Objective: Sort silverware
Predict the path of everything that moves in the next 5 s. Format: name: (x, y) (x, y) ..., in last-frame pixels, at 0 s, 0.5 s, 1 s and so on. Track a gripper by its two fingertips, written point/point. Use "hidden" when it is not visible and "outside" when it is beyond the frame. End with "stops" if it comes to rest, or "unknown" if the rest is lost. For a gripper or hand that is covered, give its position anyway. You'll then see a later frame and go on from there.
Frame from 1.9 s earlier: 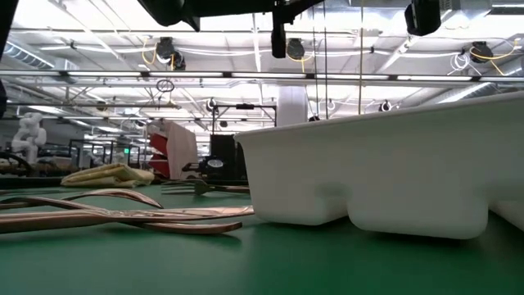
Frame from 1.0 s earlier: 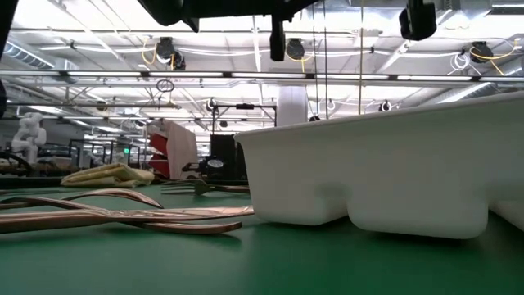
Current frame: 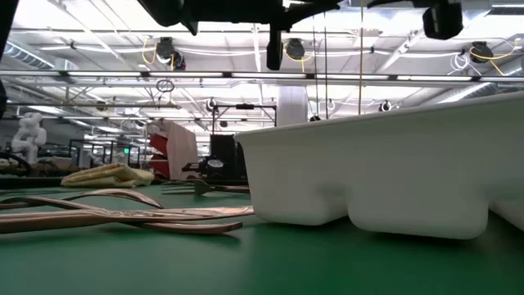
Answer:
white cutlery tray: (401, 168) (401, 168) (401, 168) (401, 168) (401, 169) (401, 169) (390, 167) stops
robot's left gripper: (338, 1)/(338, 1) (337, 12)/(337, 12) (341, 6)/(341, 6) (353, 20)/(353, 20) (449, 10)/(449, 10) (514, 79)/(514, 79) (492, 147)/(492, 147) (493, 148)/(506, 137) outside (327, 31)/(331, 26) (252, 104)/(252, 102)
robot's right gripper: outside/(366, 1) outside/(390, 5) outside/(406, 8) (429, 9)/(431, 22) (431, 13)/(433, 25) (431, 16)/(434, 27) stops

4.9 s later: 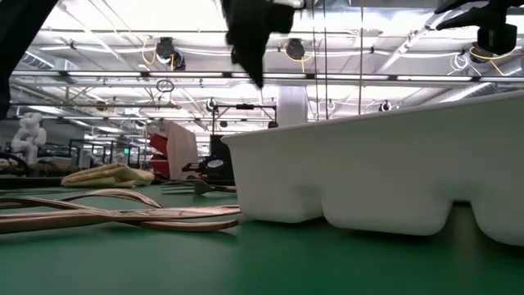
robot's left gripper: (259, 88)/(260, 86) (245, 146)/(245, 145) (234, 158)/(233, 156) (235, 158)/(233, 156) (248, 138)/(245, 135) (245, 127)/(243, 124) (229, 140)/(228, 139) (230, 135)/(227, 132) (234, 158)/(227, 156) (235, 172)/(228, 173) (238, 187)/(231, 188)
robot's right gripper: (435, 13)/(436, 25) (434, 19)/(436, 31) (435, 23)/(437, 34) (435, 25)/(437, 35) (435, 25)/(437, 35) (436, 28)/(438, 39) stops

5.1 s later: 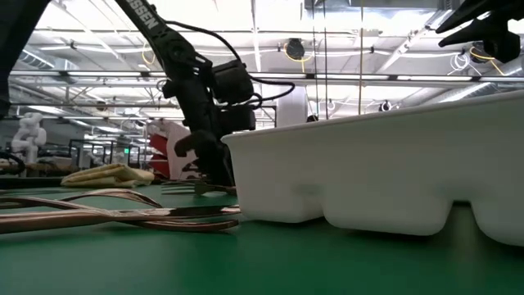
white cutlery tray: (390, 167) (390, 167) (390, 167) (390, 167) (390, 167) (390, 168) (385, 167) (380, 166) stops
copper fork: hidden hidden hidden (281, 111) (308, 119) (314, 118) (327, 117) (342, 116) hidden (341, 108) (391, 84)
robot's left gripper: (237, 190)/(231, 192) (234, 191)/(234, 192) (243, 150)/(242, 150) (278, 100)/(276, 101) (324, 115)/(322, 116) (314, 124)/(312, 125) (321, 158)/(319, 159) (369, 119)/(366, 121) (352, 131)/(349, 133) (356, 125)/(353, 127) (404, 82)/(402, 84)
robot's right gripper: (436, 32)/(438, 42) (435, 31)/(438, 41) (435, 30)/(438, 40) (437, 28)/(439, 39) (440, 28)/(441, 39) (441, 29)/(442, 39) (440, 29)/(441, 39) (443, 28)/(443, 39) (445, 31)/(446, 41) (446, 32)/(446, 42) (450, 47)/(450, 57)

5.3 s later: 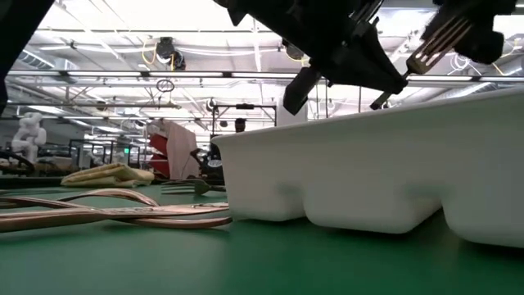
copper fork: (416, 66) (429, 41) (436, 26) (445, 33) (433, 48) (390, 75) (347, 101) hidden hidden hidden hidden
robot's left gripper: (401, 83)/(400, 84) (419, 56)/(418, 57) (436, 29)/(435, 31) (429, 40)/(428, 42) (399, 61)/(398, 64) (325, 51)/(324, 52) (264, 36)/(263, 37) (248, 55)/(247, 56) (250, 54)/(249, 54) (250, 54)/(248, 55) (243, 30)/(242, 27)
robot's right gripper: (418, 42)/(420, 53) (394, 58)/(399, 84) (387, 50)/(391, 77) (388, 58)/(388, 61) (387, 80)/(387, 80) (382, 82)/(382, 83) (339, 82)/(339, 82) (330, 107)/(330, 107) (332, 119)/(332, 119) (352, 145)/(363, 150) (383, 70)/(395, 74)

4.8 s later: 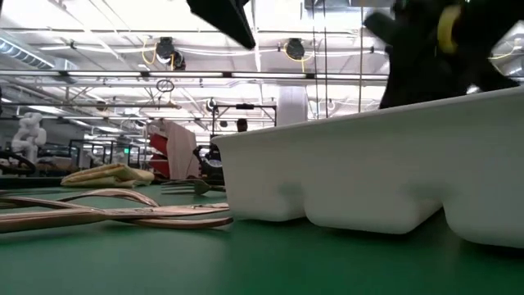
copper knife: (102, 215) (102, 215) (102, 215) (102, 215) (102, 215) (102, 215) (102, 215) (102, 217) (104, 221) (105, 225) (106, 232)
robot's left gripper: (253, 46)/(252, 46) (124, 51)/(121, 47) (34, 71)/(27, 67) (136, 83)/(137, 75) (73, 177)/(74, 173) (76, 120)/(76, 115) (45, 138)/(27, 117) (57, 215)/(65, 201) (92, 171)/(118, 153) (84, 186)/(105, 177) (35, 286)/outside
robot's right gripper: (376, 119)/(391, 124) (413, 42)/(422, 44) (414, 28)/(421, 31) (416, 28)/(422, 31) (418, 27)/(423, 29) (421, 29)/(426, 32) (423, 30)/(428, 33) (422, 31)/(427, 33) stops

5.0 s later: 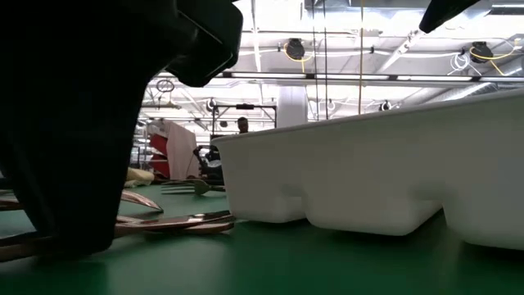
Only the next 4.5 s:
copper knife: (106, 232) (116, 229) (110, 223) (106, 216) stops
copper curved-handle utensil: (106, 216) (108, 215) (102, 211) (99, 207) stops
robot's left gripper: (35, 286)/outside outside (73, 216)/(73, 216) (83, 165)/(83, 165) (91, 29)/(91, 29) outside outside outside outside outside
robot's right gripper: (420, 29)/(423, 31) (420, 30)/(423, 31) (420, 30)/(423, 31) (415, 28)/(417, 29) (372, 4)/(368, 11) outside outside (40, 117)/(49, 113) (65, 193)/(64, 173) (89, 210)/(75, 186)

